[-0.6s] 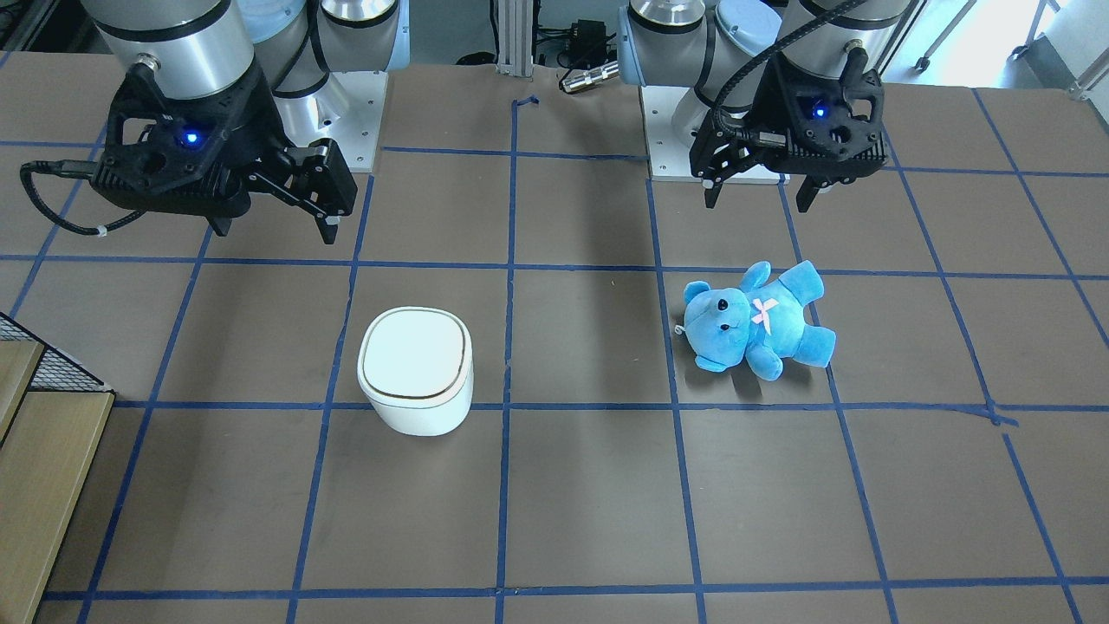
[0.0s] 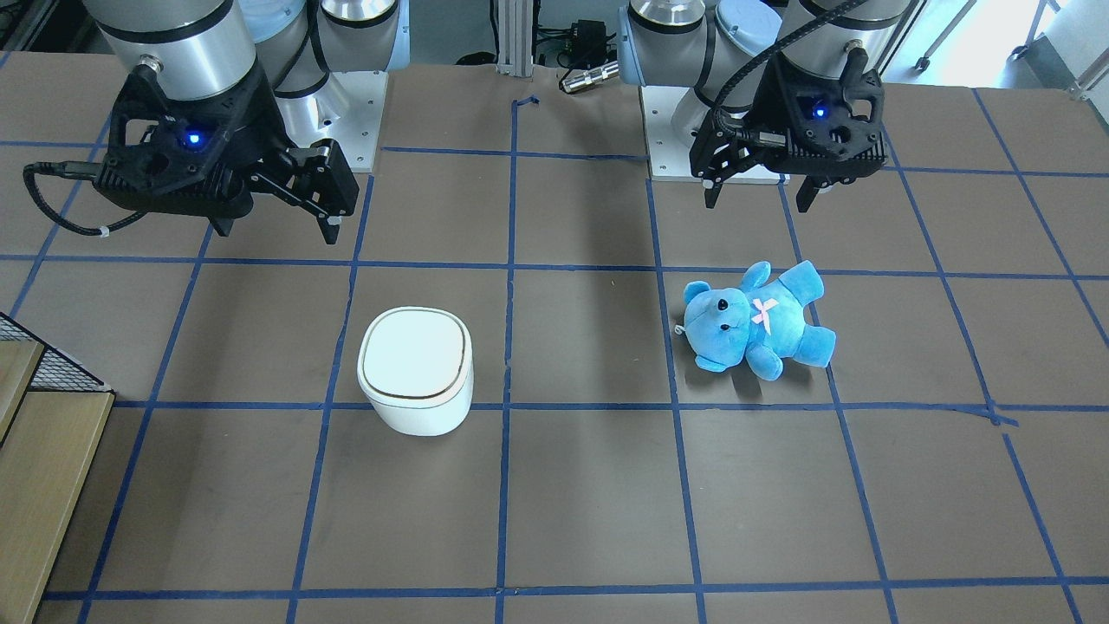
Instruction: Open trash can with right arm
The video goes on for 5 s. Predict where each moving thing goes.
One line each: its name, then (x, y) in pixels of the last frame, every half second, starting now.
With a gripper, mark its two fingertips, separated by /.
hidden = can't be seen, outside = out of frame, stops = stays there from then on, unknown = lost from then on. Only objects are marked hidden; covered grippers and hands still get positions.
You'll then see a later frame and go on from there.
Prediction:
robot's right gripper: (328, 236)/(231, 227) (320, 245)/(247, 237) (303, 246)/(267, 242) (315, 249)/(296, 247) (359, 289)/(359, 289) (384, 335)/(384, 335) (388, 341)/(388, 341) (388, 341)/(388, 341) (391, 319)/(360, 315) (379, 271)/(293, 263) (346, 244)/(249, 237)

